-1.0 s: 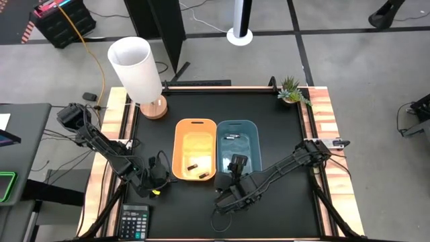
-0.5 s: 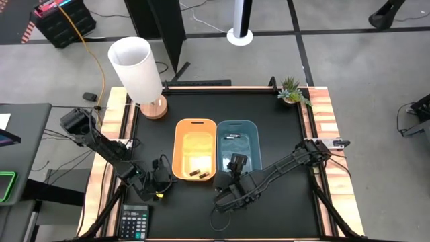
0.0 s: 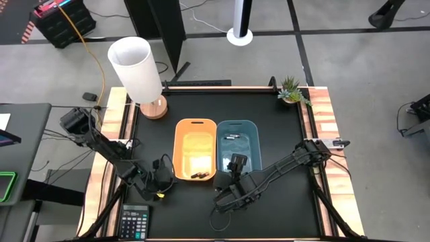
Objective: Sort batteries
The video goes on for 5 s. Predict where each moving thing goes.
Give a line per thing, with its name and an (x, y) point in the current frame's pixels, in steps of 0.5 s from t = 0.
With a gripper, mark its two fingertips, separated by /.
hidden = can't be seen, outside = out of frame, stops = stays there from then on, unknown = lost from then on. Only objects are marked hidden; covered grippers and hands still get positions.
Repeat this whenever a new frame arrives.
left gripper: (173, 182)/(171, 179) (172, 180)/(171, 177) (172, 177)/(172, 174) (178, 173)/(178, 166) (184, 169)/(184, 158) (172, 165)/(172, 161) (169, 165)/(169, 163) (168, 163)/(168, 162) (168, 160)/(168, 159) (169, 157)/(169, 156) (171, 155)/(171, 154)
right gripper: (216, 188)/(218, 191) (216, 189)/(218, 191) (216, 189)/(218, 192) (217, 192)/(218, 195) (217, 194)/(218, 197) (218, 197)/(218, 200) (212, 197)/(213, 199) (225, 183)/(225, 185) (248, 164)/(248, 165) (263, 154)/(263, 155) (269, 150)/(269, 151)

